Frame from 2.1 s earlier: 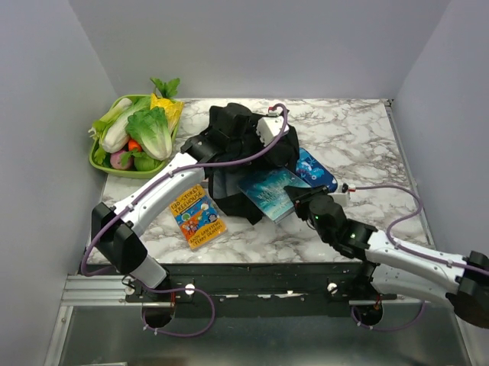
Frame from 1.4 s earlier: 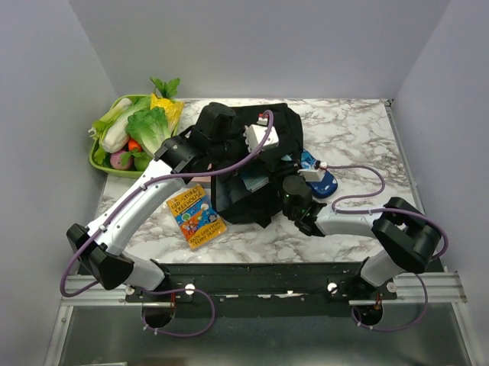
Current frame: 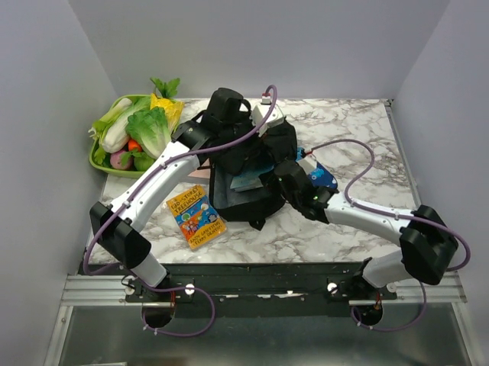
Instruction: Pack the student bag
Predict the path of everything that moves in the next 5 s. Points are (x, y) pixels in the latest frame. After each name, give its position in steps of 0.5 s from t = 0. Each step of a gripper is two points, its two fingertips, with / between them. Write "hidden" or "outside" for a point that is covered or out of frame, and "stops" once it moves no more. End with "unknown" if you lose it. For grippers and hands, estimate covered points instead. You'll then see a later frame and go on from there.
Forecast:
orange and blue book: (196, 217) (195, 217) (194, 217) (194, 217) (194, 217) (194, 216) (194, 214) (191, 212) (188, 211) (184, 210) (183, 209)
robot's left gripper: (266, 146)/(266, 146) (262, 151)/(262, 151) (263, 151)/(263, 151) (219, 117)/(232, 138) (154, 178)/(167, 192) (156, 203)/(164, 220) (167, 197)/(173, 214) (170, 191)/(177, 208) (178, 197)/(183, 213) (166, 192)/(172, 206) (166, 193)/(173, 205)
robot's right gripper: (261, 177)/(266, 180) (250, 170)/(269, 181) (272, 172)/(291, 182) (229, 213)/(247, 208) (196, 229)/(216, 222) (203, 229)/(224, 223) (198, 226)/(217, 222) (193, 222)/(204, 221) (192, 224)/(204, 225) (199, 224)/(212, 225) (191, 211)/(205, 213)

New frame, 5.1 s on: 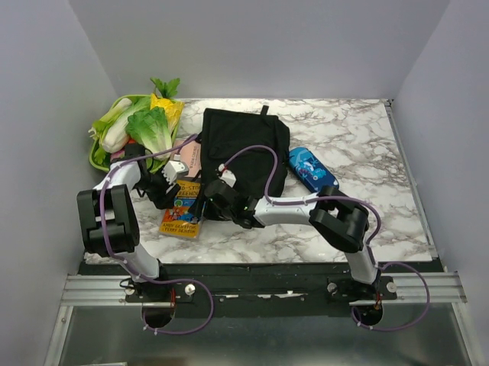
orange and blue book: (183, 209) (184, 210) (186, 210) (186, 209) (189, 212) stops
robot's left gripper: (167, 194)/(174, 206) (181, 191)/(185, 206) (185, 193)/(187, 207) (170, 193)/(176, 206) (177, 194)/(181, 206) (187, 202)/(189, 216) (178, 197)/(182, 209) (184, 205)/(187, 217) stops
robot's right gripper: (190, 209)/(204, 212) (200, 212)/(214, 216) (220, 208)/(235, 214) (199, 213)/(214, 217) (199, 213)/(214, 217) (203, 216)/(218, 220) (203, 216)/(217, 220) (203, 213)/(217, 217) (201, 211)/(213, 214) (199, 215)/(207, 217) (203, 216)/(204, 216)

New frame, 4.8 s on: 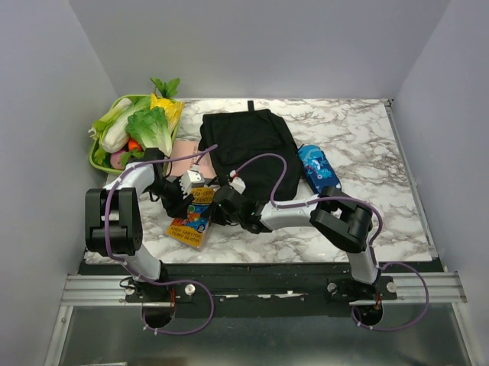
orange and blue book: (193, 216) (193, 211) (242, 180) (302, 199) (327, 206) (330, 212) (328, 212) stops
robot's left gripper: (184, 205)/(188, 217) (175, 165)/(182, 182) (196, 160)/(203, 181) (238, 163)/(244, 183) (257, 182)/(261, 202) (261, 189)/(263, 209) (259, 194)/(259, 194) (249, 179)/(251, 187) (233, 184)/(233, 198) (235, 189)/(232, 203) (241, 191)/(238, 204)
robot's right gripper: (202, 216)/(204, 217) (200, 211)/(202, 211) (256, 175)/(258, 175) (314, 201)/(316, 202) (333, 208)/(335, 209) (334, 213)/(336, 214) (333, 213)/(334, 214) stops

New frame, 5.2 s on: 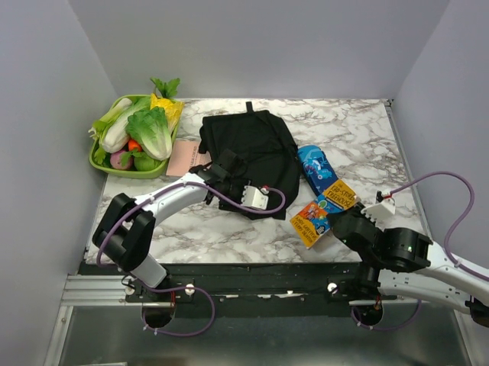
orange and blue book: (325, 213) (326, 215) (327, 216) (328, 217) (328, 217) (328, 217) (328, 216) (309, 201) (293, 192) (296, 202) (302, 211)
robot's left gripper: (242, 192)/(238, 208) (276, 177)/(282, 193) (290, 167)/(302, 181) (272, 171)/(286, 183) (281, 178)/(293, 188) (283, 181)/(283, 181) (276, 163)/(276, 163) (273, 138)/(273, 138) (277, 134)/(277, 134) (241, 182)/(243, 188) (238, 200)/(238, 211)
robot's right gripper: (330, 215)/(331, 216) (331, 217)/(332, 218) (333, 218)/(334, 219) (333, 218)/(335, 219) (333, 217)/(334, 219) (333, 217)/(334, 219) (333, 217)/(334, 219) (318, 203)/(319, 204) (276, 193)/(278, 193) (302, 207)/(304, 208) (306, 212)/(308, 214)

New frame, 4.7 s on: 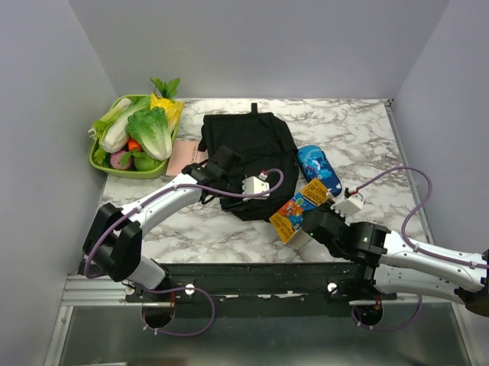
teal book: hidden hidden hidden hidden hidden hidden hidden (264, 160) hidden (265, 166) (266, 170)
orange and blue book: (302, 210) (302, 211) (302, 211) (302, 211) (302, 211) (302, 211) (295, 209) (276, 204) (263, 187) (260, 170) (260, 168)
robot's left gripper: (241, 199)/(242, 209) (239, 193)/(239, 204) (240, 190)/(240, 201) (239, 186)/(238, 206) (245, 192)/(245, 208) (246, 198)/(246, 199) (258, 158)/(258, 158) (273, 150)/(273, 150) (267, 159)/(267, 159) (263, 165)/(263, 165) (262, 170)/(262, 170)
robot's right gripper: (306, 212)/(307, 213) (306, 212)/(308, 214) (306, 212)/(308, 213) (306, 212)/(308, 213) (306, 212)/(308, 213) (306, 213)/(308, 214) (308, 211)/(309, 212) (285, 203)/(286, 205) (270, 181)/(271, 182) (266, 165)/(267, 166) (258, 178)/(269, 190)

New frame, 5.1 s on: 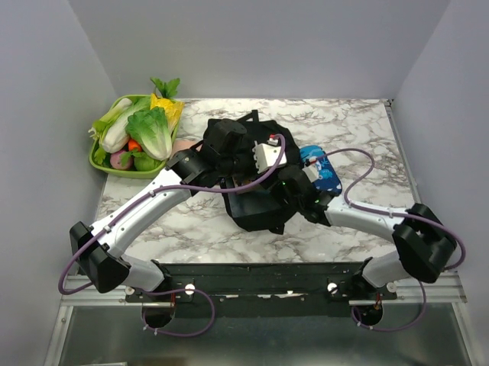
black backpack: (254, 172) (254, 172) (254, 172) (254, 172) (257, 171) (282, 179) (294, 186) stops
teal book: (267, 170) (267, 170) (267, 170) (267, 170) (267, 171) (291, 183) (306, 188) stops
orange and blue book: (260, 168) (261, 168) (261, 169) (261, 169) (263, 170) (289, 182) (302, 190) stops
pink book: (199, 161) (199, 161) (199, 161) (199, 161) (199, 161) (199, 161) (199, 161) (199, 161) (200, 160) (201, 156) (215, 150)
robot's left gripper: (262, 170)/(262, 170) (264, 168)/(264, 168) (264, 169)/(264, 169) (264, 171)/(264, 171) (260, 166)/(261, 174) (205, 171)/(210, 186) (207, 165)/(211, 179) (223, 176)/(225, 191) (226, 169)/(228, 179) (228, 166)/(228, 166) (216, 145)/(216, 145)
robot's right gripper: (260, 180)/(271, 191) (277, 183)/(287, 191) (279, 169)/(287, 184) (279, 158)/(283, 173) (272, 152)/(272, 152) (310, 145)/(310, 145) (317, 149)/(317, 149) stops

